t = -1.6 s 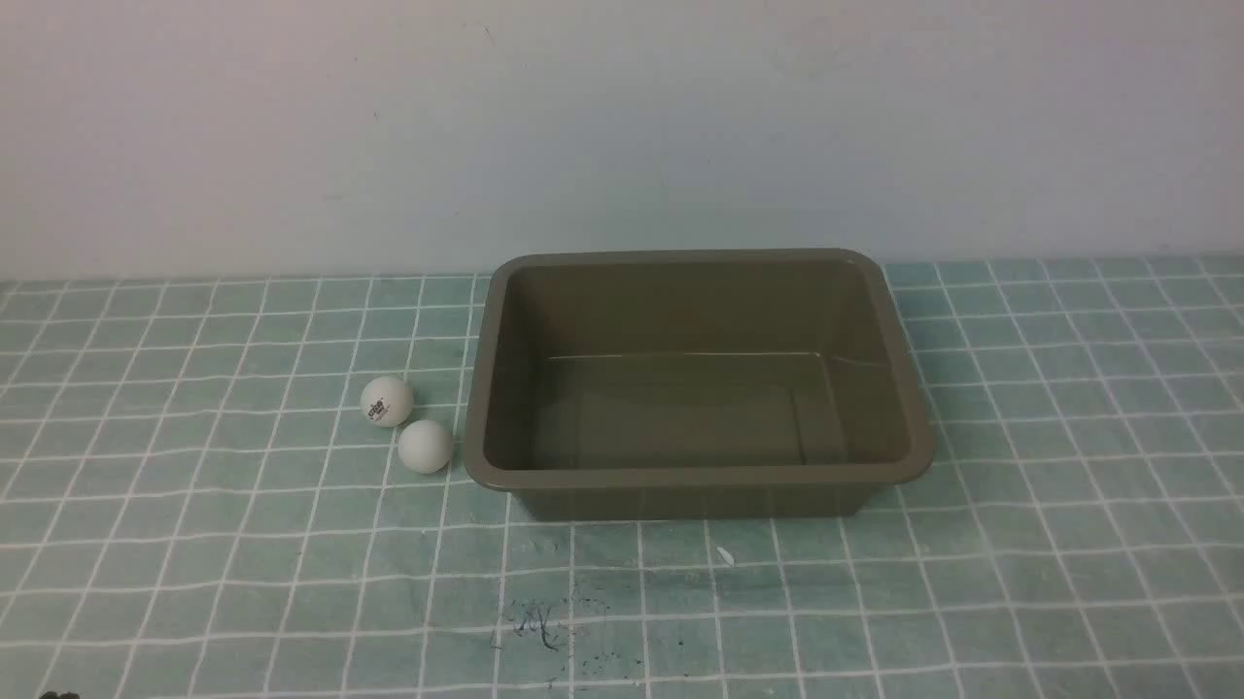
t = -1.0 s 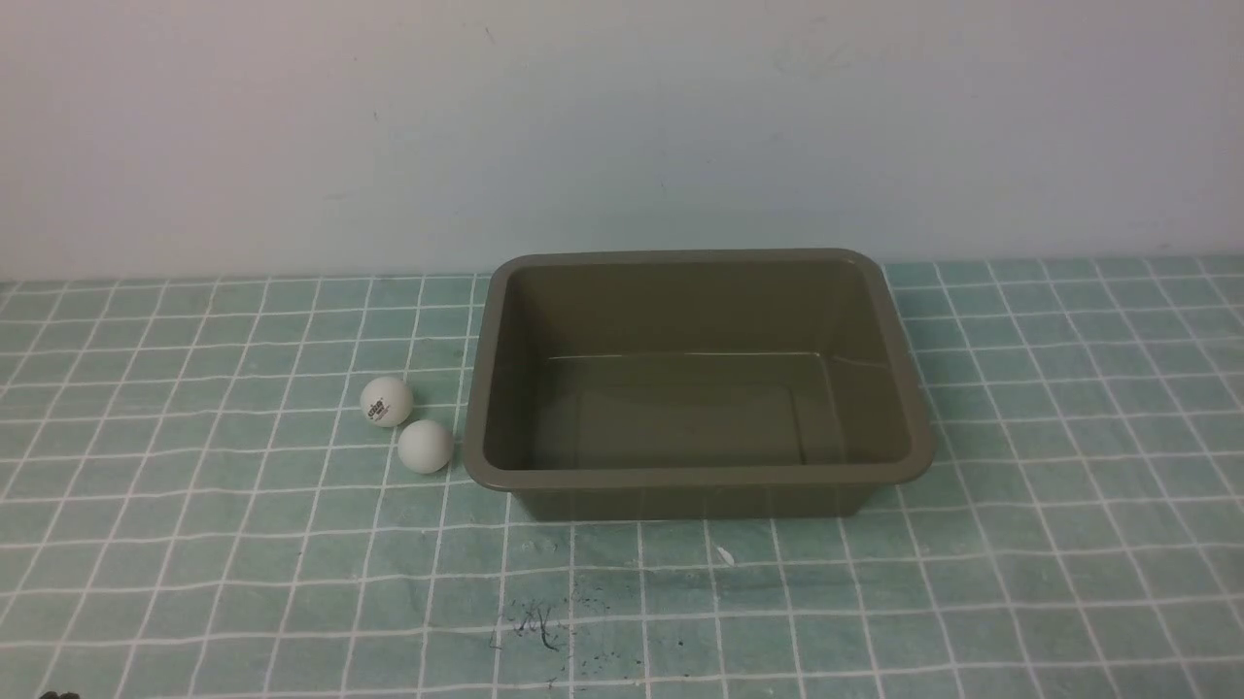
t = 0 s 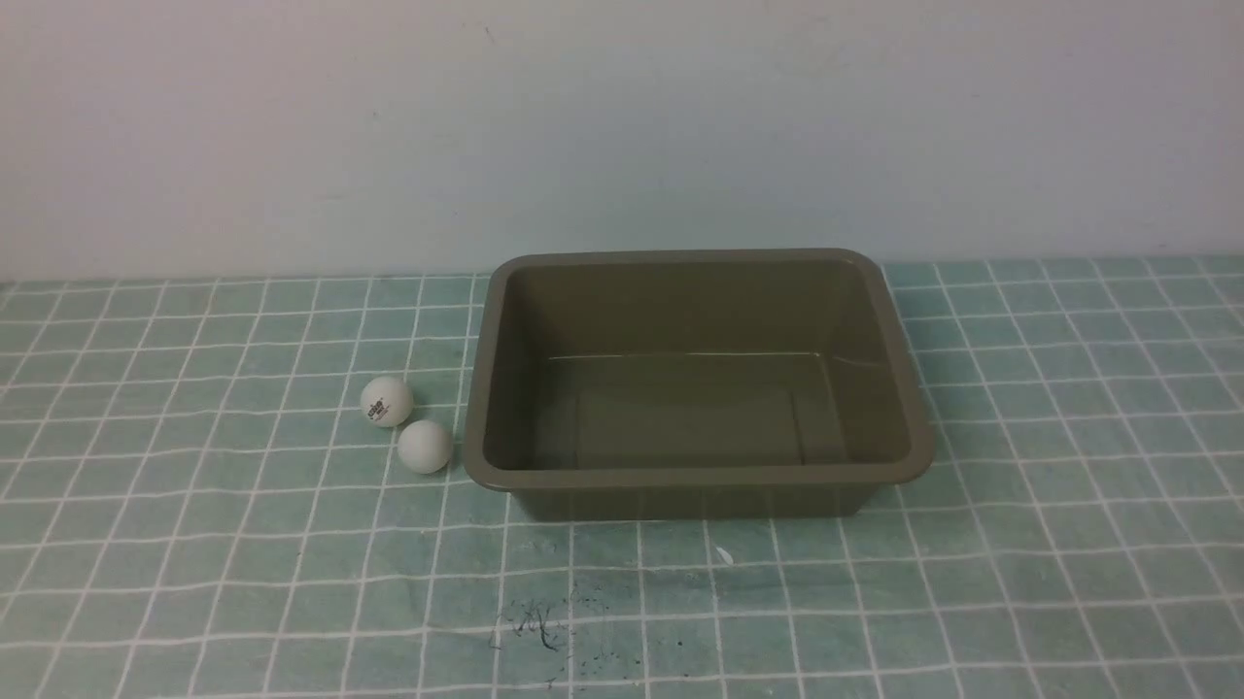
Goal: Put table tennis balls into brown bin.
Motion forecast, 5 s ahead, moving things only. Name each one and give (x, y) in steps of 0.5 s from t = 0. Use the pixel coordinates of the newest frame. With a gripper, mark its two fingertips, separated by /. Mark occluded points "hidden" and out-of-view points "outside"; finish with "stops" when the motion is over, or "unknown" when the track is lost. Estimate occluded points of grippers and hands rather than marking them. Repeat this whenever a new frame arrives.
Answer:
white table tennis ball: (387, 402) (382, 402) (378, 402) (373, 402) (524, 362) (556, 432) (565, 436) (564, 431) (539, 430) (494, 435) (500, 430)
white table tennis ball: (424, 447) (424, 447) (424, 447) (424, 447) (424, 447) (424, 447) (421, 446) (404, 413) (460, 355) (583, 377) (629, 371)
brown plastic bin: (698, 382) (698, 382) (698, 382) (698, 382) (698, 382) (698, 382) (698, 382) (698, 382) (673, 384) (628, 386) (628, 386)
robot's left gripper: outside (219, 446)/(219, 446) (323, 366)/(335, 365) (359, 405)/(403, 402) (526, 342)/(568, 353) (348, 324)/(376, 330) (371, 407)/(403, 411) (378, 462)/(418, 467) (551, 332)/(591, 340) (463, 376)/(525, 394) (394, 158)/(395, 158)
robot's right gripper: outside outside outside outside outside outside outside outside outside (1242, 462)/(1242, 462) (1000, 393)/(1025, 392)

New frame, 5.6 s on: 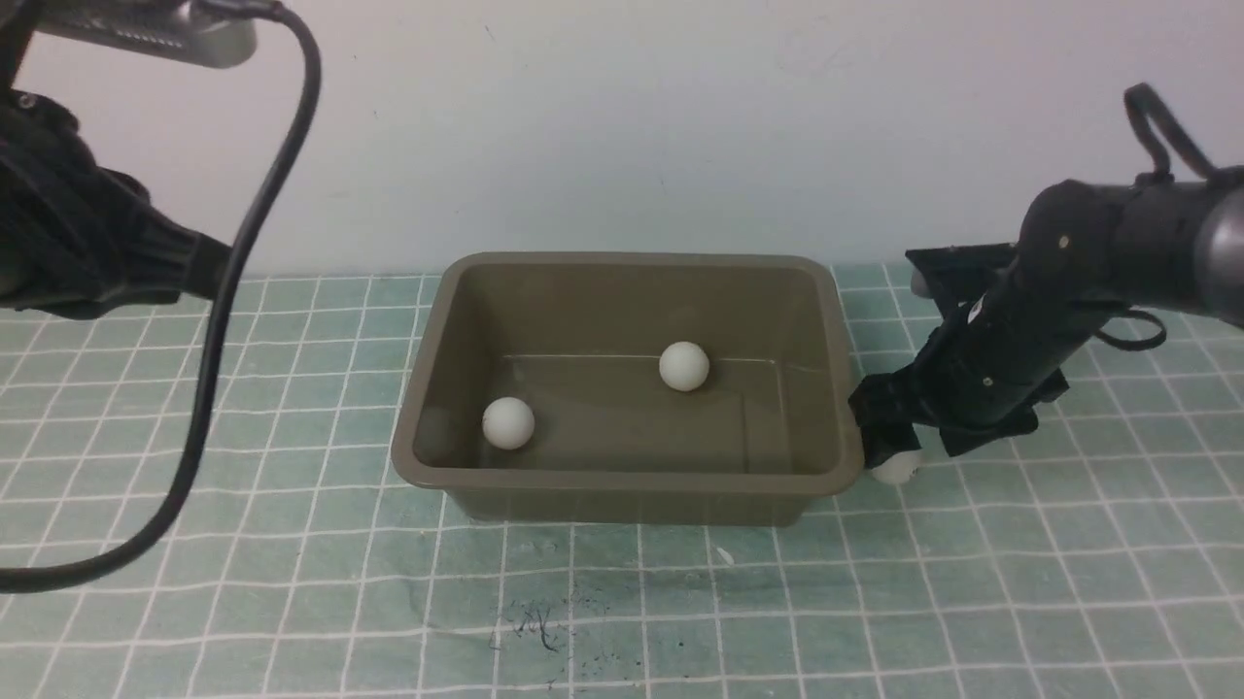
white table tennis ball: (684, 365) (725, 359) (728, 358) (709, 361) (678, 365) (671, 366) (688, 365) (700, 366) (690, 367) stops
white table tennis ball: (894, 458) (891, 342) (764, 376) (650, 409) (612, 386) (598, 383) (610, 398) (627, 404) (636, 386) (643, 386) (649, 391)
robot's left gripper: (169, 274)/(169, 274) (50, 262)/(50, 262) (102, 289)/(102, 289) (128, 370)/(128, 370) (125, 408)/(125, 408) outside outside outside outside stops
robot's right gripper: (869, 454)/(943, 448) (903, 364)/(958, 366) (744, 303)/(825, 289) outside outside outside outside outside outside outside outside

